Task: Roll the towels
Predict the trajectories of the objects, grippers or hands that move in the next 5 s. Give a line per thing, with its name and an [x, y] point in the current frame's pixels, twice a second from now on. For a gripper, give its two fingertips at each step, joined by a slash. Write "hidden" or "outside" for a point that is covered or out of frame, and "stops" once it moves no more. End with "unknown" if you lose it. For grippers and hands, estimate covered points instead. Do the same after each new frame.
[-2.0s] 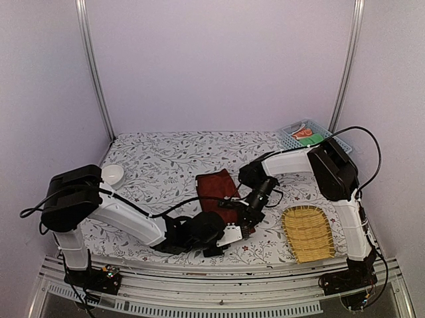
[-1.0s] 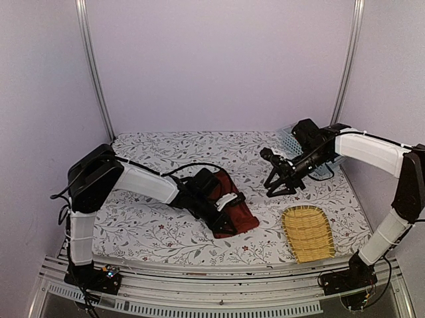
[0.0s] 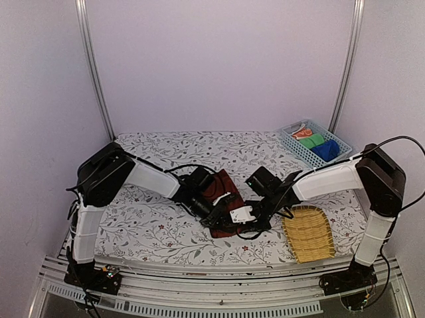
dark red towel: [224, 203] [223, 205] [223, 205] [222, 205] [222, 205] [222, 205] [222, 206] [222, 208] [221, 210] stops
robot's left gripper: [231, 231]/[231, 231] [206, 215]/[211, 218] [224, 225]/[228, 235] [231, 229]/[232, 239] [227, 226]/[229, 238] [228, 226]/[228, 235] [228, 231]/[228, 233] [225, 237]/[225, 239] [225, 238]/[225, 240] [226, 236]/[227, 236] [224, 235]/[224, 235]
robot's right gripper: [241, 233]/[239, 227] [239, 234]/[238, 232] [238, 233]/[238, 232] [239, 233]/[238, 233] [239, 233]/[238, 233] [239, 233]/[238, 233] [241, 220]/[239, 218] [231, 208]/[231, 206] [227, 204]/[229, 202] [253, 172]/[252, 167] [241, 228]/[237, 218]

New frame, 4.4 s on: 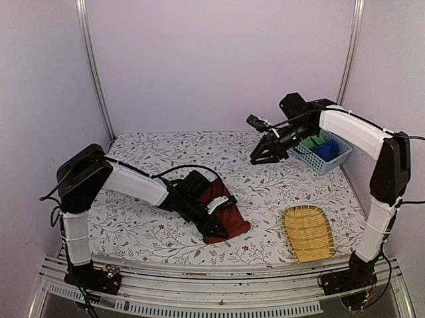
dark red towel: [221, 212] [219, 212] [217, 212] [216, 213] [214, 216] [212, 219] [211, 220] [210, 220] [210, 221] [210, 220] [213, 219]
robot's left gripper: [226, 236]/[226, 237] [224, 235]/[224, 235] [223, 235]/[224, 234] [223, 235]/[224, 234] [222, 234]/[224, 234] [208, 225]/[214, 226] [195, 229]/[204, 239] [212, 239]/[218, 255] [214, 238]/[218, 251] [214, 240]/[216, 245] [214, 237]/[215, 239]
robot's right gripper: [251, 165]/[250, 160] [244, 228]/[240, 219] [236, 240]/[232, 230] [233, 240]/[229, 232] [231, 238]/[227, 228] [228, 242]/[226, 239] [223, 244]/[222, 243] [222, 244]/[222, 244] [222, 244]/[222, 244] [223, 244]/[222, 243] [244, 194]/[242, 188]

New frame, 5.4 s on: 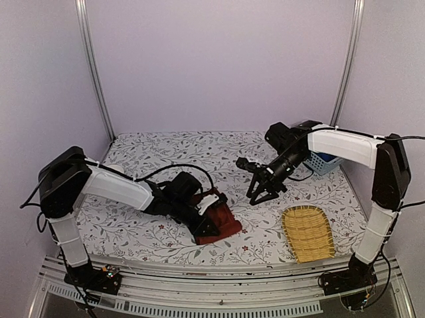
dark red towel: [214, 218] [212, 217] [211, 217] [209, 216] [206, 222] [205, 223] [206, 223] [208, 222] [211, 220] stops
robot's left gripper: [217, 232]/[218, 233] [214, 230]/[215, 230] [213, 229]/[214, 229] [206, 222]/[212, 224] [178, 210]/[187, 214] [181, 225]/[190, 237] [202, 229]/[208, 243] [206, 233]/[208, 238] [210, 228]/[212, 231] [214, 228]/[215, 229] [213, 228]/[216, 229]
robot's right gripper: [251, 204]/[248, 197] [229, 230]/[224, 218] [224, 237]/[220, 225] [221, 232]/[219, 227] [219, 240]/[217, 236] [216, 236]/[216, 235] [217, 236]/[216, 235] [221, 234]/[220, 231] [249, 189]/[247, 180] [234, 233]/[229, 219] [223, 231]/[220, 223]

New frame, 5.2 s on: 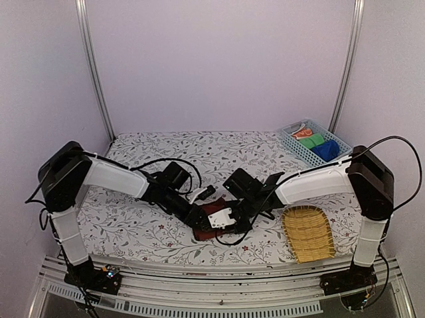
dark red towel: [213, 220] [211, 232] [211, 230] [212, 230] [213, 230] [217, 230] [223, 229] [229, 229] [230, 227] [229, 227] [226, 231]
robot's left gripper: [206, 224]/[211, 227] [185, 213]/[194, 222] [202, 234]/[208, 248] [212, 231]/[215, 244] [212, 235]/[214, 241] [213, 235]/[214, 240] [213, 237]/[215, 243] [227, 234]/[229, 238] [228, 230]/[230, 232] [227, 230]/[229, 230] [219, 225]/[224, 227]
robot's right gripper: [222, 234]/[220, 229] [220, 240]/[218, 237] [218, 239]/[217, 237] [219, 240]/[218, 238] [222, 222]/[221, 218] [218, 225]/[218, 223] [223, 218]/[225, 217] [236, 168]/[238, 166] [258, 194]/[253, 181] [241, 236]/[236, 220] [234, 234]/[231, 227]

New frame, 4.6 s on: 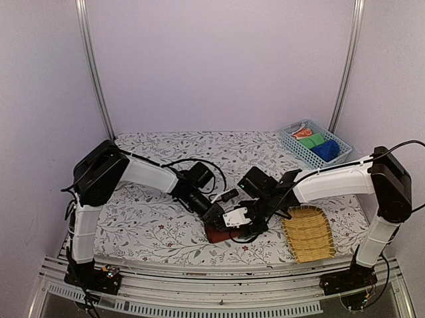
dark red towel: [229, 227] [225, 232] [223, 235] [223, 235] [226, 236] [230, 234] [232, 233] [232, 233] [232, 233] [232, 231] [231, 229]
robot's left gripper: [227, 229]/[229, 230] [212, 219]/[217, 223] [192, 223]/[200, 234] [210, 230]/[215, 245] [216, 231]/[218, 244] [219, 233]/[222, 241] [221, 233]/[223, 241] [221, 233]/[224, 241] [222, 233]/[225, 241] [223, 233]/[226, 240] [224, 231]/[226, 235]
robot's right gripper: [239, 238]/[234, 223] [233, 234]/[231, 228] [231, 240]/[228, 235] [230, 238]/[229, 235] [231, 239]/[229, 236] [244, 216]/[241, 210] [303, 152]/[304, 151] [321, 154]/[322, 154] [307, 161]/[308, 161] [292, 157]/[297, 155] [266, 201]/[265, 191]

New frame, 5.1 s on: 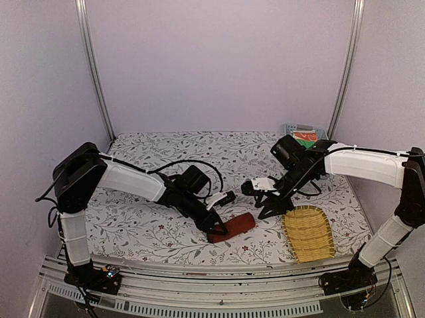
dark red towel: [231, 228] [226, 232] [223, 234] [225, 232] [258, 193] [299, 150] [311, 148] [309, 155] [308, 159] stops
robot's left gripper: [222, 231]/[224, 234] [217, 233]/[219, 234] [215, 233]/[216, 233] [208, 224]/[213, 226] [195, 194]/[202, 198] [197, 192]/[203, 196] [196, 194]/[203, 197] stops
robot's right gripper: [260, 218]/[257, 207] [238, 234]/[234, 220] [231, 236]/[226, 221] [228, 230]/[227, 225] [260, 199]/[260, 194] [315, 138]/[316, 134] [317, 149]/[317, 145] [316, 163]/[317, 159] [313, 164]/[314, 161] [314, 166]/[316, 157] [319, 163]/[320, 154]

